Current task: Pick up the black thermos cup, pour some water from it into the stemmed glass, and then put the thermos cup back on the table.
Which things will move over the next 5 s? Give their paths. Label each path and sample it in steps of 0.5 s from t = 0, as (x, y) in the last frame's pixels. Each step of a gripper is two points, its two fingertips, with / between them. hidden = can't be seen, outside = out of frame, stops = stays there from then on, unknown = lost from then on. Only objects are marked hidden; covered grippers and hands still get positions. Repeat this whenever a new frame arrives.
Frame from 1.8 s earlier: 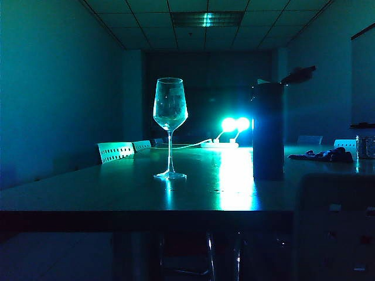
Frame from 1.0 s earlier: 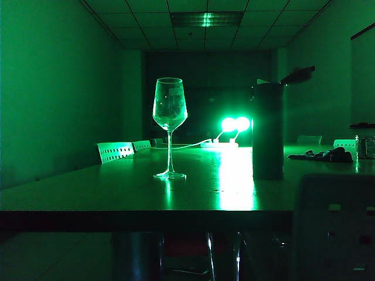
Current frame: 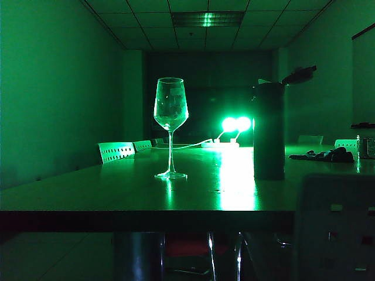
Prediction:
black thermos cup: (269, 130) (269, 130) (269, 130) (269, 130) (270, 130) (272, 130) (272, 130) (272, 130) (271, 101) (264, 62) (252, 58)
robot's left gripper: outside (80, 28)/(115, 9) (94, 68)/(130, 56) (94, 65)/(130, 57) (91, 74)/(128, 67) (90, 75)/(128, 68) (90, 78)/(127, 72) (90, 80)/(127, 73) (84, 83)/(123, 78) (85, 83)/(123, 78) (83, 90)/(122, 86)
robot's right gripper: outside outside (259, 77)/(296, 81) (257, 115)/(292, 117) (247, 119)/(280, 121) (256, 126)/(291, 127) (256, 130)/(281, 131) (256, 130)/(281, 130) (256, 100)/(281, 100) (243, 59)/(267, 57) (232, 78)/(253, 71)

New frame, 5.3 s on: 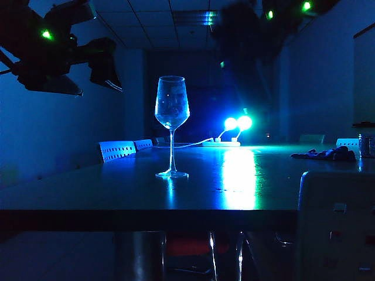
black thermos cup: (246, 62) (234, 67) (227, 69) (225, 69) (224, 66) (225, 63) (227, 63) (227, 62) (227, 60) (226, 57) (226, 56)
robot's left gripper: (83, 93)/(121, 89) (81, 93)/(120, 89) (84, 79)/(122, 74) (108, 67)/(143, 62) (112, 73)/(146, 69) (111, 83)/(145, 79) (111, 83)/(146, 79) (111, 83)/(146, 79) (111, 85)/(145, 81) (111, 85)/(145, 81) (110, 88)/(145, 84)
robot's right gripper: (225, 69)/(244, 61) (204, 82)/(220, 70) (207, 79)/(222, 64) (208, 87)/(220, 70) (206, 84)/(217, 66) (207, 82)/(216, 62) (212, 86)/(219, 66) (213, 85)/(218, 63) (213, 85)/(216, 63) (212, 82)/(214, 60) (212, 80)/(214, 57)

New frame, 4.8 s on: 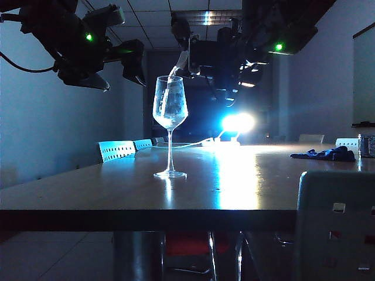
black thermos cup: (226, 56) (226, 56) (226, 56) (226, 56) (226, 56) (226, 56) (227, 59) (239, 62) (249, 71) (244, 94) (264, 120)
robot's right gripper: (212, 79)/(214, 57) (213, 80)/(214, 57) (213, 80)/(214, 57) (213, 79)/(214, 56) (213, 79)/(214, 56) (213, 79)/(214, 56) (210, 78)/(217, 56) (217, 69)/(236, 58) (248, 66)/(271, 58) (228, 96)/(252, 94) (249, 121)/(273, 122)

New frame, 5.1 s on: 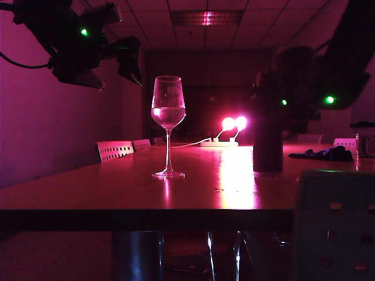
black thermos cup: (268, 126) (260, 129) (257, 130) stops
robot's left gripper: (106, 87)/(142, 83) (106, 87)/(142, 83) (106, 87)/(142, 83) (106, 87)/(142, 83) (99, 79)/(136, 76) (73, 47)/(111, 44) outside outside outside/(6, 31) outside outside
robot's right gripper: (252, 125)/(276, 126) (243, 130)/(266, 130) (241, 131)/(263, 132) (235, 134)/(266, 135) (235, 120)/(267, 121) (254, 91)/(291, 93) outside outside outside outside outside

